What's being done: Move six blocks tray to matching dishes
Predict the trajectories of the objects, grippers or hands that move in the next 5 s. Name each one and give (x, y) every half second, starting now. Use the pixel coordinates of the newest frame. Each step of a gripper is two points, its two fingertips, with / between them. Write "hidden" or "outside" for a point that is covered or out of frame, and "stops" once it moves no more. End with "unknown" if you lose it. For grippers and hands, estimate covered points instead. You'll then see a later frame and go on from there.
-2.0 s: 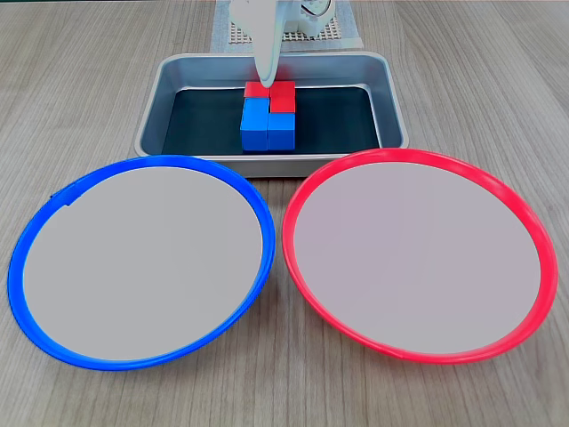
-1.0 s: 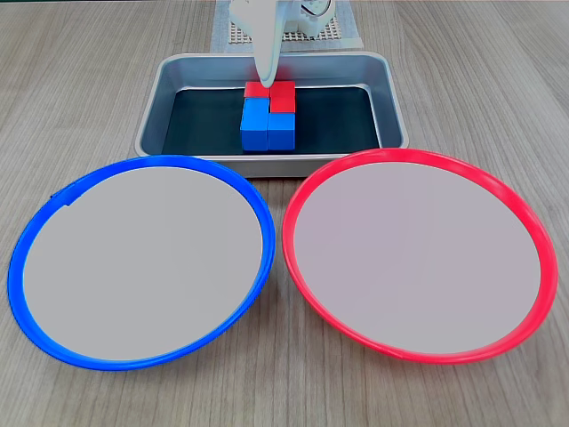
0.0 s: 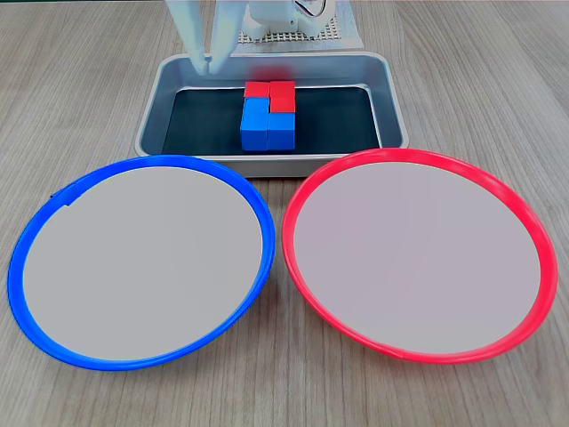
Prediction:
blue block: (254, 132) (254, 132) (254, 132) (254, 132) (254, 132) (253, 123) (249, 102) (146, 169) (153, 260) (155, 278) (155, 278)
blue block: (281, 132) (281, 132) (301, 135) (301, 135) (301, 135) (301, 135) (301, 135) (301, 135) (301, 135) (294, 114) (286, 88)
blue block: (256, 116) (256, 116) (313, 117) stops
red block: (283, 115) (283, 115) (339, 119) stops
white robot gripper: (202, 74)/(213, 73) (212, 118)/(223, 117) (282, 109)/(293, 107) (242, 29)/(256, 36) (233, 110)/(264, 132) (231, 101)/(253, 126) (227, 88)/(244, 103) (140, 127)/(159, 141) (240, 83)/(255, 93) (264, 73)/(283, 84) (269, 70)/(293, 86)

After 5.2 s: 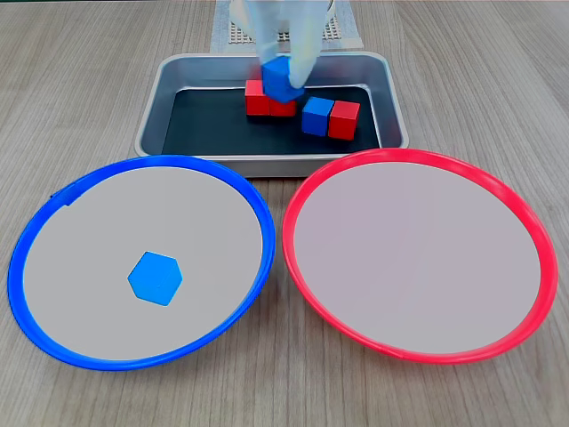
blue block: (155, 278) (150, 283) (137, 296) stops
blue block: (283, 79) (159, 195) (181, 268) (181, 268) (181, 268) (181, 268) (181, 268) (180, 270) stops
blue block: (317, 117) (317, 117) (317, 117) (317, 117) (316, 118) (299, 95) (253, 70) (210, 143) (168, 215) (148, 249) (148, 249)
red block: (343, 120) (343, 120) (343, 120) (343, 120) (344, 120) (345, 120) (345, 120) (345, 120) (345, 120) (343, 116) (340, 108)
white robot gripper: (270, 69)/(297, 87) (162, 135)/(184, 151) (232, 83)/(246, 80) (287, 81)/(312, 55) (300, 120)/(320, 93) (290, 106)/(314, 85) (258, 55)/(294, 43) (282, 60)/(309, 51) (307, 64)/(325, 60) (319, 71)/(336, 71) (321, 78)/(345, 85)

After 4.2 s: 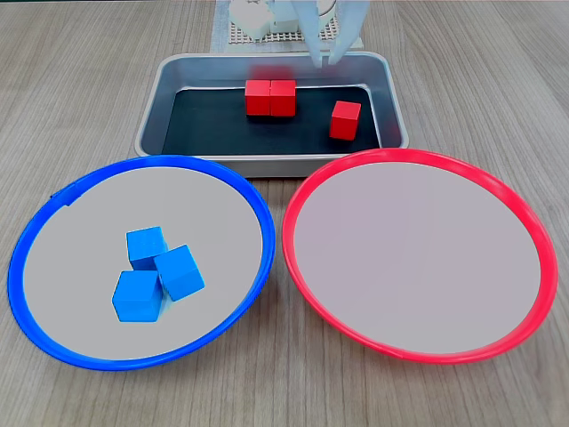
red block: (345, 120) (342, 112) (338, 104) (371, 148) (426, 274) (436, 299) (436, 299) (436, 299) (433, 300) (420, 303) (414, 304)
red block: (258, 98) (258, 98) (258, 98) (258, 98) (258, 98) (258, 98) (259, 98) (273, 106) (338, 151) (368, 236) (380, 270)
white robot gripper: (318, 67)/(332, 64) (320, 74)/(341, 77) (322, 81)/(349, 91) (359, 135)/(389, 150) (317, 98)/(325, 104) (256, 65)/(256, 80) (251, 80)/(249, 105) (268, 95)/(270, 113) (319, 117)/(330, 129) (320, 105)/(325, 111) (284, 68)/(284, 76)

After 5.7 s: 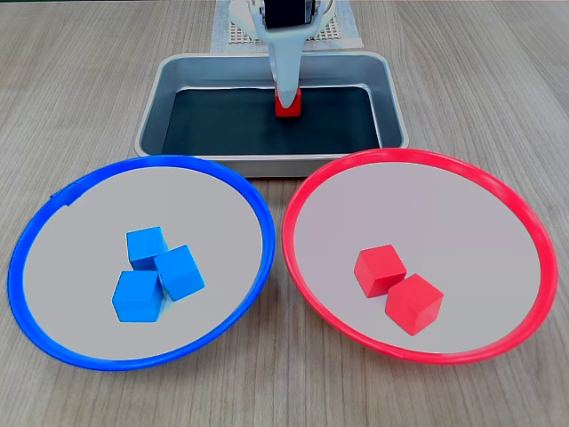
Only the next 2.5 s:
red block: (287, 99) (389, 126) (400, 180) (411, 234) (416, 255) (416, 255)
white robot gripper: (285, 90)/(286, 108) (368, 117)/(391, 121) (335, 101)/(349, 99) (302, 84)/(306, 77) (287, 80)/(287, 72) (285, 85)/(285, 78)

